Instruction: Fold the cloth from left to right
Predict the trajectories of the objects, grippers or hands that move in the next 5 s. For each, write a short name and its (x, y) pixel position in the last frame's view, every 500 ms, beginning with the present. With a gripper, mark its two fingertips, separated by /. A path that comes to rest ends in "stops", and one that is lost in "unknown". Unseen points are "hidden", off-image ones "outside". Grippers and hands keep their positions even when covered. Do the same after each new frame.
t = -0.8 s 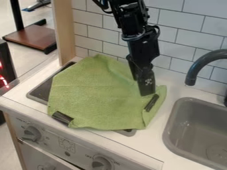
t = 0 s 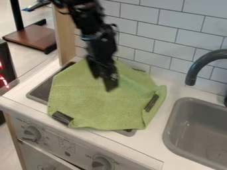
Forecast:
green cloth: (103, 94) (103, 94) (103, 94) (103, 94) (103, 94) (102, 94) (100, 93) (99, 92) (98, 92) (104, 95) (110, 98)
black robot gripper: (97, 78)/(111, 90) (66, 67)/(84, 77) (46, 68)/(66, 76) (35, 72)/(55, 79) (40, 75)/(59, 80) (47, 77)/(64, 81) (52, 75)/(61, 77) (54, 70)/(61, 72) (57, 65)/(61, 67) (80, 76)/(84, 79) (103, 88)/(107, 91)

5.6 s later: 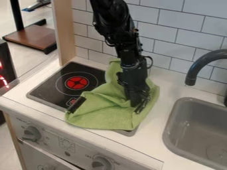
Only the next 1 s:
black robot gripper: (131, 102)/(135, 106) (129, 99)/(139, 108) (129, 92)/(145, 105)

